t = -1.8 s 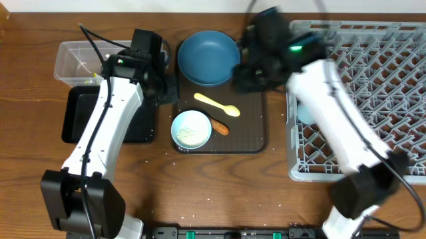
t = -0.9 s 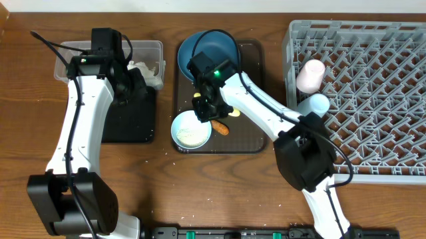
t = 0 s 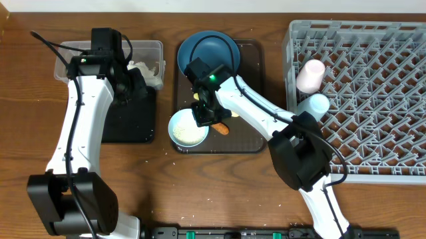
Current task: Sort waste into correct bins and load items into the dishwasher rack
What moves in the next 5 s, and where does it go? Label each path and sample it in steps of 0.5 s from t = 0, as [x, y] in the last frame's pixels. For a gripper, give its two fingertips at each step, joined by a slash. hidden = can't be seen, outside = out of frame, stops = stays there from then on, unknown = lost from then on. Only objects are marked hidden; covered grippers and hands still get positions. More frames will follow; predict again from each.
light blue bowl: [188, 127] [188, 111] [185, 96] [146, 89] [125, 91] [117, 97] [114, 83] [112, 78] [115, 73] stops
orange carrot: [212, 123] [217, 116] [222, 110] hidden [222, 110] stops
white rice: [188, 133] [188, 117] [185, 100] [147, 94] [129, 103] [124, 126] [126, 120] [131, 117] stops
robot's left gripper: [129, 96]/[140, 92] [127, 97]/[142, 91] [120, 97]/[133, 90] [54, 106]/[64, 92] [51, 108]/[61, 93] [50, 105]/[59, 90] [39, 92]/[48, 77] [25, 98]/[32, 80] stops
robot's right gripper: [206, 124]/[206, 124] [223, 97]/[223, 97] [206, 90]/[206, 90] [163, 77]/[163, 77] [137, 83]/[137, 83] [130, 87]/[130, 87] [129, 77]/[129, 77] [126, 74]/[126, 74] [132, 72]/[132, 72] [135, 76]/[135, 76] [135, 76]/[135, 76]

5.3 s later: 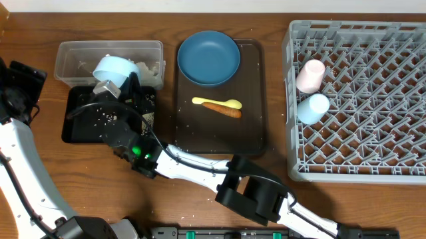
light blue bowl: [116, 72] [115, 77] [122, 72] [174, 66] [242, 59] [310, 52] [362, 71] [383, 75] [381, 70] [377, 67] [377, 69]
robot's right gripper: [134, 75]/[134, 75] [131, 77]/[131, 77] [138, 72]/[138, 72] [141, 69]/[141, 69] [188, 46]/[188, 46] [336, 44]/[336, 44] [397, 67]/[397, 67] [395, 75]/[395, 75] [382, 66]/[382, 66] stops

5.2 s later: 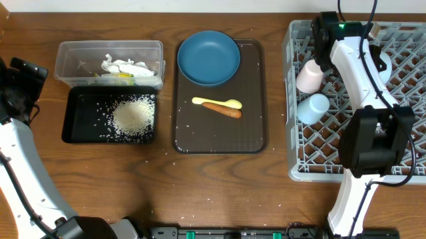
light blue bowl: [377, 69] [373, 70] [357, 80] hidden [344, 98] stops
dark blue plate: [208, 58] [208, 58] [208, 58] [208, 58] [208, 58] [209, 59] [214, 63] [218, 67] hidden hidden hidden
robot's right gripper: [385, 67]/[385, 67] [378, 71]/[378, 71] [343, 89]/[362, 83] [331, 85]/[361, 80] [273, 37]/[305, 38] [233, 61]/[251, 64] [239, 72]/[240, 73] [256, 58]/[256, 58] outside outside outside

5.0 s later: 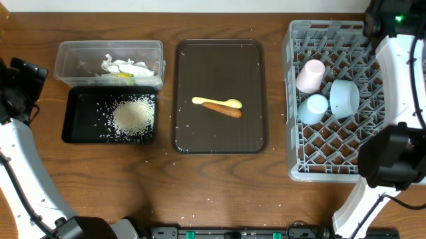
robot's left gripper: [22, 108]/[35, 71] [22, 108]/[35, 71] [22, 108]/[35, 71] [22, 108]/[35, 71] [22, 108]/[35, 71] [22, 108]/[35, 71] [23, 107]/[35, 72] [60, 98]/[74, 72] [182, 90]/[205, 80] [209, 112]/[224, 102] [215, 113]/[220, 110]
robot's right gripper: outside outside outside [374, 27]/[397, 9] [337, 25]/[372, 9] [232, 72]/[250, 61] [216, 109]/[231, 100] [220, 104]/[234, 97] [273, 55]/[293, 53] [302, 57]/[324, 58] [302, 59]/[324, 60]

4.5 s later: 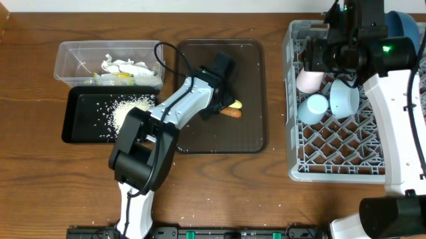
orange carrot: [222, 110] [220, 115] [212, 108] [140, 104] [128, 123] [126, 130] stops
yellow spoon: [218, 103] [218, 102] [217, 104] [217, 104] [217, 104] [217, 104] [217, 104] [217, 104] [216, 104] [218, 100] [227, 88]
robot's left gripper: [209, 112]/[224, 102] [215, 113]/[220, 110] [206, 102]/[210, 100] [128, 104]/[131, 100] [120, 124]/[123, 120] [115, 131]/[124, 115] [103, 123]/[116, 105] [102, 124]/[116, 106] [102, 124]/[116, 106] [101, 125]/[117, 104] [99, 127]/[118, 103]
robot's right gripper: [302, 57]/[324, 58] [302, 59]/[324, 60] [302, 59]/[325, 60] [294, 57]/[317, 58] [221, 77]/[241, 71] [215, 104]/[233, 100] [218, 115]/[233, 112] [218, 118]/[230, 116] [217, 118]/[223, 117] [217, 119]/[217, 119] [245, 85]/[245, 85]

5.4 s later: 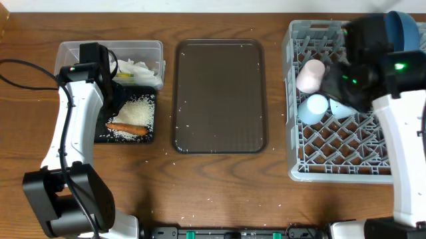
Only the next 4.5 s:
yellow spoon: hidden [394, 119] hidden [339, 135] stops
robot's left gripper: [99, 127]/[119, 103] [98, 128]/[119, 102] [98, 128]/[119, 102] [98, 128]/[119, 102] [98, 128]/[119, 102] [98, 128]/[119, 102] [98, 128]/[119, 102] [98, 128]/[119, 102] [98, 128]/[119, 102] [88, 129]/[107, 100]
robot's right gripper: [343, 98]/[343, 98] [355, 132]/[355, 133] [342, 125]/[345, 136] [333, 109]/[349, 139] [322, 90]/[357, 107] [342, 117]/[387, 126] [355, 117]/[400, 126] [321, 136]/[358, 138] [319, 134]/[356, 135] [319, 134]/[356, 135]

